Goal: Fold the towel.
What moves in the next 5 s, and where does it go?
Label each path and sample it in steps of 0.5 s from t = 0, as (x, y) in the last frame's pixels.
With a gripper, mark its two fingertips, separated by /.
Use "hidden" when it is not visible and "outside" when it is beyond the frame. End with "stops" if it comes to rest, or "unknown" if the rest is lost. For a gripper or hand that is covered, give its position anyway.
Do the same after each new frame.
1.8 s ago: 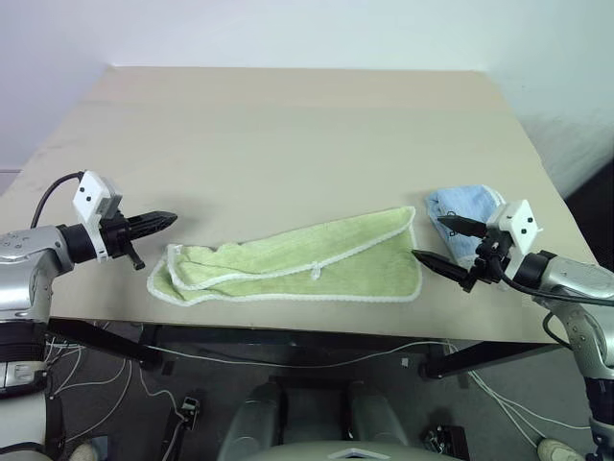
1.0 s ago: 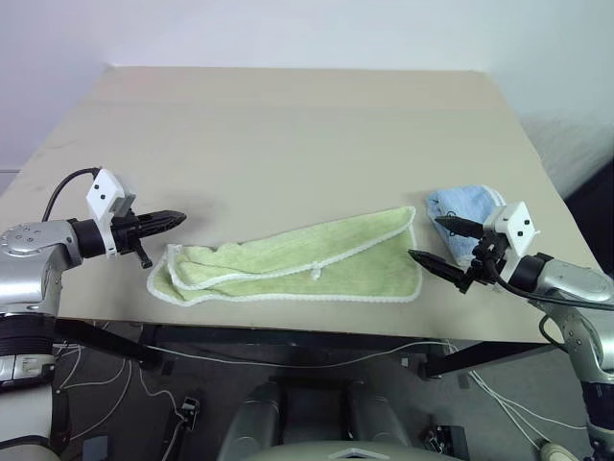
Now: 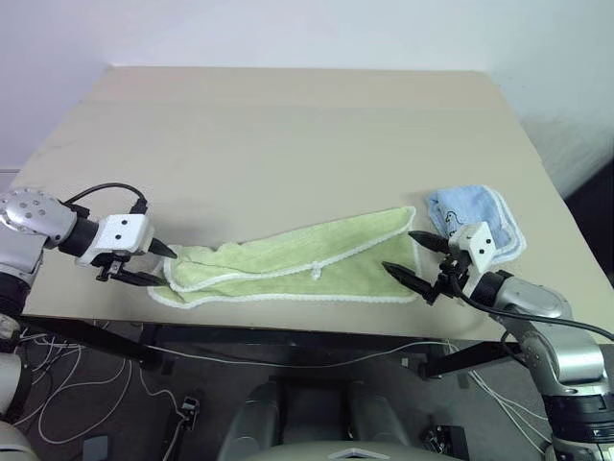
green towel: (302, 263) (300, 263) (297, 263) (296, 263) (296, 263) (296, 263) (296, 263) (294, 263) (294, 263) (286, 246) (282, 185)
left gripper: (178, 256)/(168, 282) (178, 254)/(169, 282) (152, 264)/(143, 294) (177, 263)/(168, 291) (180, 269)/(170, 297) (184, 277)/(178, 298) (181, 269)/(180, 278) (180, 248)/(181, 255) (179, 244)/(182, 251) (167, 195)/(170, 201) (142, 115)/(145, 119)
right gripper: (408, 232)/(382, 262) (392, 240)/(366, 269) (380, 250)/(354, 278) (377, 250)/(351, 278) (382, 241)/(355, 270) (384, 236)/(357, 265) (408, 218)/(382, 251) (415, 197)/(397, 235) (402, 201)/(397, 225) (411, 186)/(410, 198) (437, 134)/(437, 140)

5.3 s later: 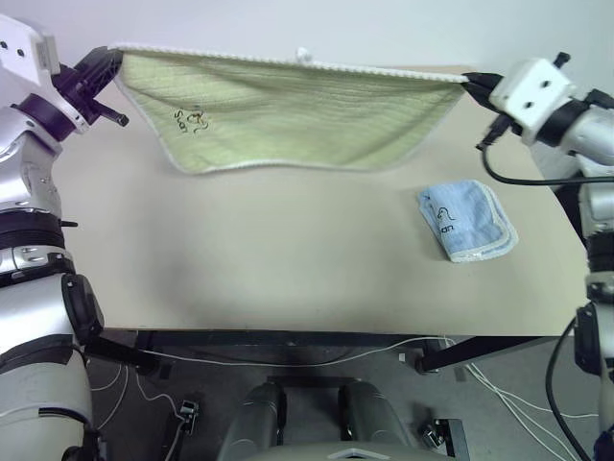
green towel: (286, 111) (283, 144) (283, 179) (283, 214) (283, 215) (283, 215) (282, 215) (278, 217) (283, 216) (301, 212) (318, 208)
left gripper: (118, 51)/(122, 55) (133, 106)/(137, 109) (153, 143)/(157, 146) (173, 181)/(177, 183) (171, 174)/(184, 185) (165, 155)/(190, 178) (183, 156)/(212, 186) (214, 166)/(238, 198) (228, 174)/(249, 206) stops
right gripper: (462, 75)/(461, 83) (448, 121)/(446, 129) (426, 157)/(424, 163) (404, 192)/(401, 198) (409, 194)/(399, 199) (416, 198)/(397, 203) (388, 214)/(385, 219) (381, 217)/(384, 241) (390, 208)/(393, 235) (414, 194)/(417, 212) (438, 180)/(440, 188)

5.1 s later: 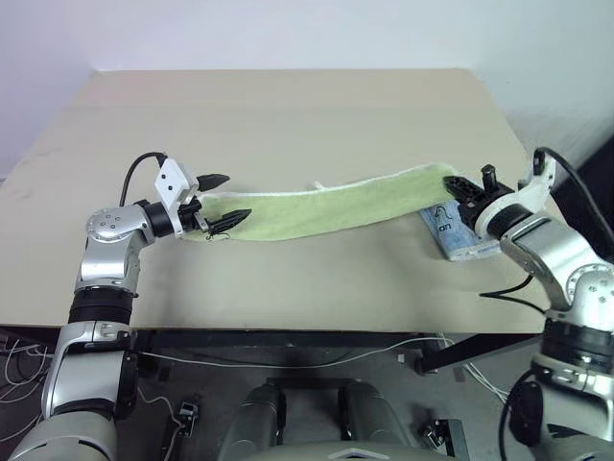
green towel: (321, 207) (295, 213) (276, 216) (276, 216) (277, 217) (281, 217) (290, 217) (294, 217) (267, 209) (248, 203) (269, 210)
left gripper: (230, 178)/(251, 210) (232, 181)/(254, 213) (227, 185)/(251, 215) (197, 195)/(227, 210) (185, 227)/(215, 222) (189, 236)/(210, 226) (210, 220)/(216, 211) (221, 213)/(225, 206) (198, 200)/(201, 196) (207, 193)/(210, 191) (276, 217)/(283, 225)
right gripper: (443, 178)/(445, 183) (357, 192)/(359, 196) (298, 206)/(295, 211) (328, 188)/(317, 195) (324, 198)/(323, 202) (328, 169)/(327, 173) (331, 161)/(330, 165) (327, 170)/(326, 174) (329, 189)/(328, 193) (336, 205)/(335, 208) (338, 207)/(337, 211)

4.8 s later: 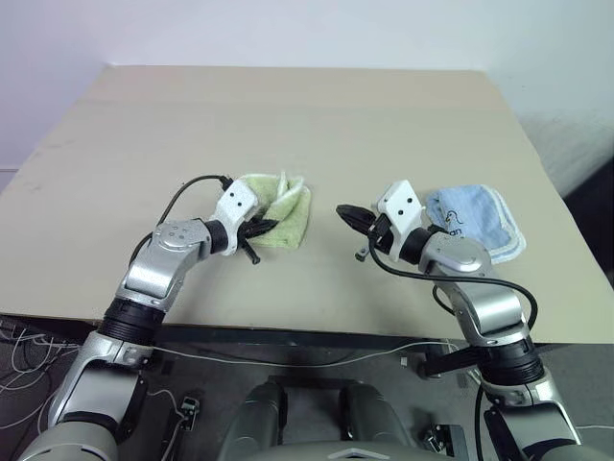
green towel: (270, 210) (269, 209) (268, 210) (265, 211) (259, 212) (260, 212) (279, 210) (287, 210) (209, 168) (102, 195) (99, 210)
left gripper: (275, 221)/(278, 223) (276, 212)/(290, 230) (231, 192)/(250, 204) (255, 193)/(256, 196) (224, 190)/(227, 192) (229, 208)/(231, 206) (264, 216)/(267, 213) (266, 222)/(269, 220) (187, 169)/(190, 166) (95, 206)/(95, 203) (99, 229)/(99, 224)
right gripper: (337, 206)/(336, 210) (340, 208)/(339, 211) (318, 195)/(317, 199) (281, 199)/(280, 203) (309, 196)/(308, 199) (327, 194)/(326, 196) (330, 194)/(329, 197) stops

